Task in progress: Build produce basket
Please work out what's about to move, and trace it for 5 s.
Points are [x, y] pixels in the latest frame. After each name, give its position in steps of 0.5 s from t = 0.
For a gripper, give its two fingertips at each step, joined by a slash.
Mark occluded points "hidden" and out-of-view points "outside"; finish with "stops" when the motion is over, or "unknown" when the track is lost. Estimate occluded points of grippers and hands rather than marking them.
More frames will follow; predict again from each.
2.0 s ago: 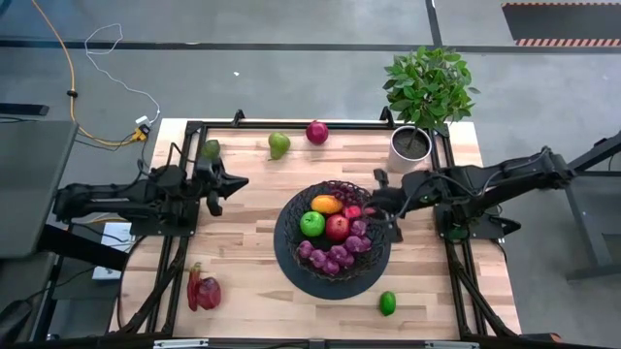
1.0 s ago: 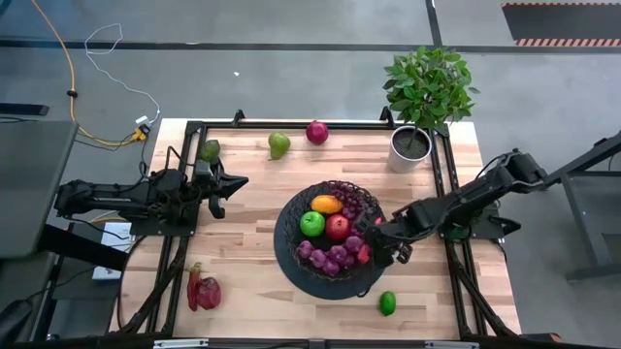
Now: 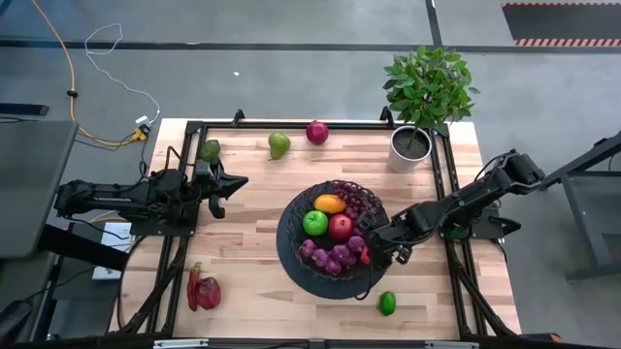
robot's left gripper: [249, 180]/[249, 180] [249, 180]/[249, 180] [249, 180]/[249, 180] [249, 181]/[249, 181] [247, 180]/[247, 180] [248, 184]/[248, 184] [248, 184]/[248, 184] [248, 177]/[248, 179] [250, 172]/[253, 184] [248, 144]/[259, 155] [257, 158]/[268, 166]
robot's right gripper: [373, 246]/[365, 239] [377, 237]/[369, 228] [397, 220]/[397, 208] [366, 195]/[369, 184] [365, 193]/[366, 189] [384, 190]/[384, 190] stops

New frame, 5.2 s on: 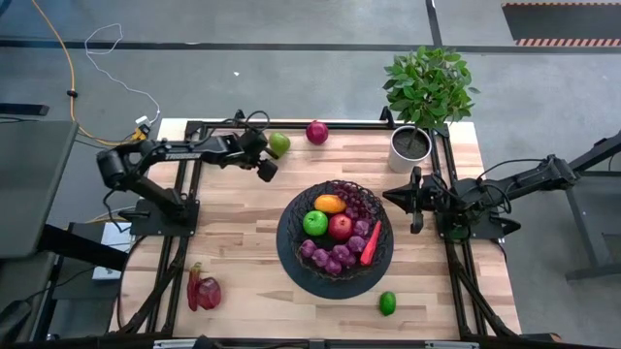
green pear: [278, 145] [278, 145] [278, 145] [278, 145] [273, 138] [267, 125] [273, 146] [289, 181] [298, 191] [300, 197] [303, 203]
robot's left gripper: [257, 159]/[268, 166] [265, 161]/[273, 168] [268, 159]/[274, 164] [271, 160]/[272, 160] [272, 159]/[272, 159] [268, 133]/[268, 133] [271, 168]/[271, 168] [296, 215]/[296, 215] [298, 217]/[298, 217] [295, 212]/[295, 212] [299, 225]/[299, 225]
robot's right gripper: [383, 194]/[383, 194] [383, 193]/[383, 193] [383, 191]/[383, 191] [383, 191]/[383, 191] [383, 191]/[383, 191] [384, 188]/[384, 188] [388, 182]/[388, 182] [376, 192]/[376, 192] stops

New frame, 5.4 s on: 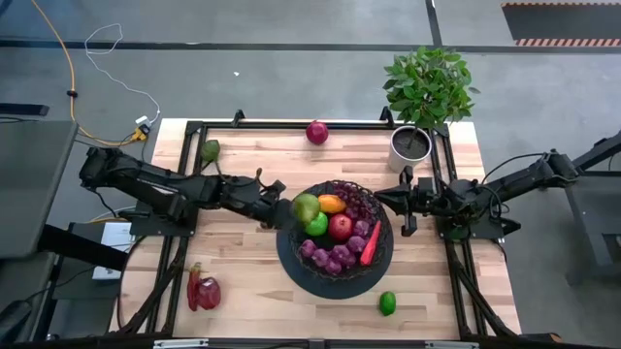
green pear: [305, 208] [312, 217] [309, 231] [305, 231] [309, 234] [320, 238] [327, 239] stops
robot's left gripper: [305, 228]/[305, 228] [314, 232]/[314, 232] [305, 250]/[305, 250] [307, 247]/[307, 247] [299, 250]/[299, 250] [311, 249]/[311, 249] [320, 257]/[320, 257] [322, 260]/[322, 260] [323, 261]/[325, 261] [323, 250]/[327, 250] [308, 171]/[309, 176]

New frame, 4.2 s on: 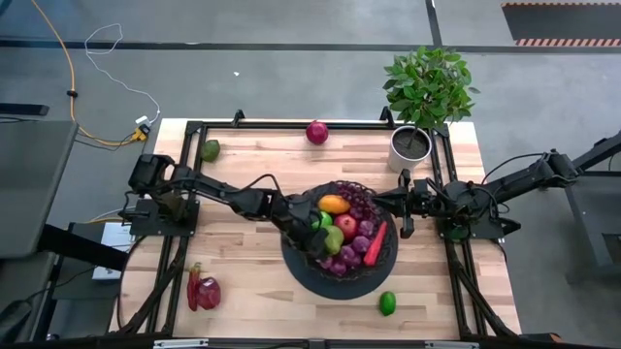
robot's left gripper: [324, 258]/[327, 258] [323, 228]/[327, 228] [284, 157]/[286, 165] [254, 172]/[254, 181] [250, 179]/[249, 182] stops
robot's right gripper: [372, 198]/[372, 198] [372, 198]/[372, 198] [374, 196]/[374, 196] [375, 190]/[375, 190] [375, 191]/[375, 191] [375, 189]/[375, 187] [370, 192]/[374, 176] [378, 209]/[383, 195] [393, 284]/[410, 274] [381, 303]/[403, 300] [378, 306]/[400, 301]

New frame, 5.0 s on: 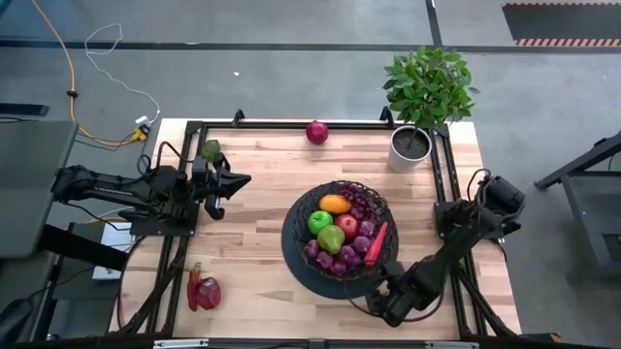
green lime: hidden hidden hidden hidden [368, 288] [358, 227] [354, 193] [354, 189] [357, 194] [363, 205] [369, 217]
robot's right gripper: [378, 306]/[400, 301] [378, 306]/[400, 301] [381, 305]/[400, 300] [390, 309]/[401, 303] [371, 307]/[371, 296] [341, 210]/[341, 198] [348, 197]/[347, 185] [347, 197]/[346, 185] [347, 198]/[346, 186] [346, 195]/[346, 183] [366, 226]/[365, 215]

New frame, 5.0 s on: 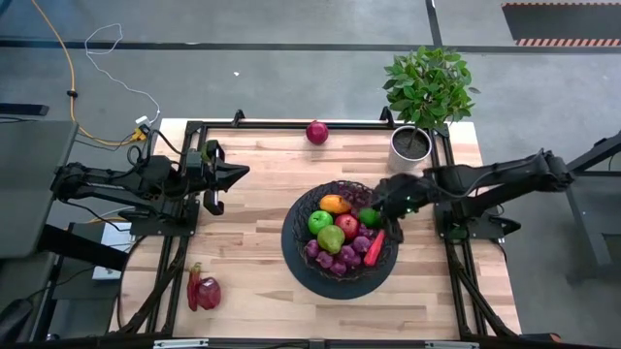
green lime: [369, 217] hidden hidden hidden hidden [379, 230] stops
robot's right gripper: [366, 226]/[365, 215] [378, 237]/[372, 226] [380, 231]/[374, 220] [383, 236]/[376, 225] [386, 239]/[374, 222] [391, 233]/[382, 211] [376, 196]/[378, 177] [384, 171]/[385, 159] [373, 190]/[375, 170] [362, 194]/[365, 174] [368, 192]/[368, 191]

